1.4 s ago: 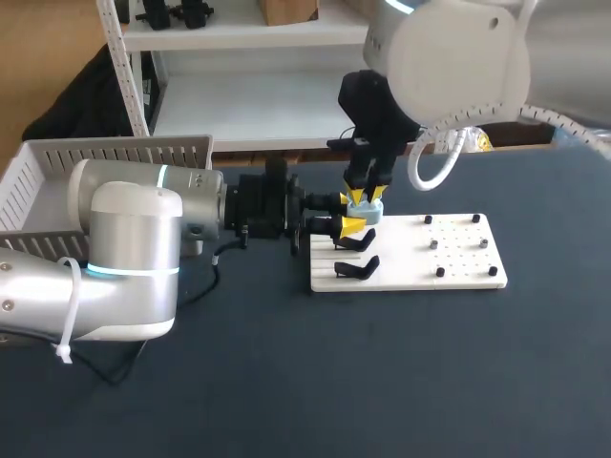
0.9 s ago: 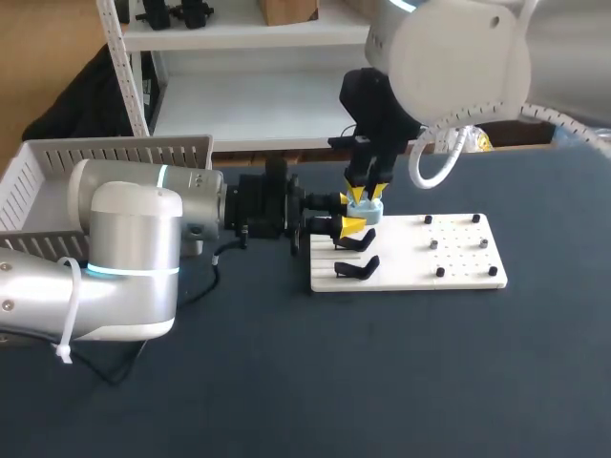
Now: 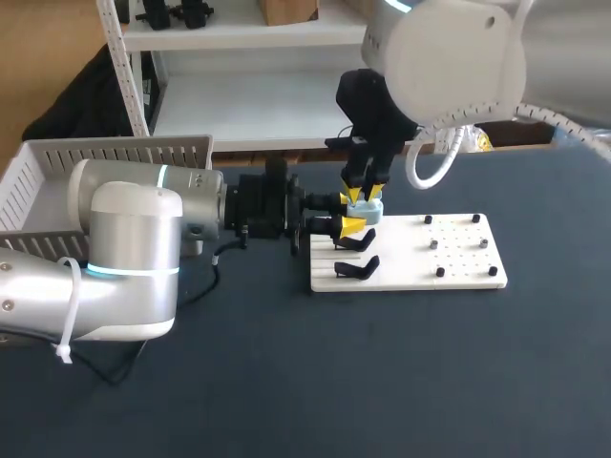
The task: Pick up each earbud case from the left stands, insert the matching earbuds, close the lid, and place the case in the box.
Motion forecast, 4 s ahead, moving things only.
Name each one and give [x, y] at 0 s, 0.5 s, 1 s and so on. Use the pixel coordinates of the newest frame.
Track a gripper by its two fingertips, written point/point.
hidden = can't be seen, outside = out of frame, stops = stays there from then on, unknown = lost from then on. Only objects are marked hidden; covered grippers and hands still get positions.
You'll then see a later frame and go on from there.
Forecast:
light blue earbud case: [365, 207] [365, 207] [365, 207] [365, 207] [365, 207] [365, 209] [338, 192] [263, 152] [175, 135]
robot's left gripper: [363, 210]/[364, 221] [363, 210]/[364, 221] [363, 210]/[364, 221] [363, 210]/[364, 221] [363, 210]/[364, 221] [363, 210]/[364, 221] [353, 201]/[355, 212] [254, 149]/[259, 157] [157, 144]/[164, 150]
robot's right gripper: [356, 199]/[365, 198] [356, 202]/[365, 200] [347, 202]/[369, 199] [354, 172]/[411, 173] [365, 183]/[421, 185] [370, 195]/[426, 196] [379, 155]/[435, 163] [401, 158]/[455, 170] [401, 159]/[456, 171]

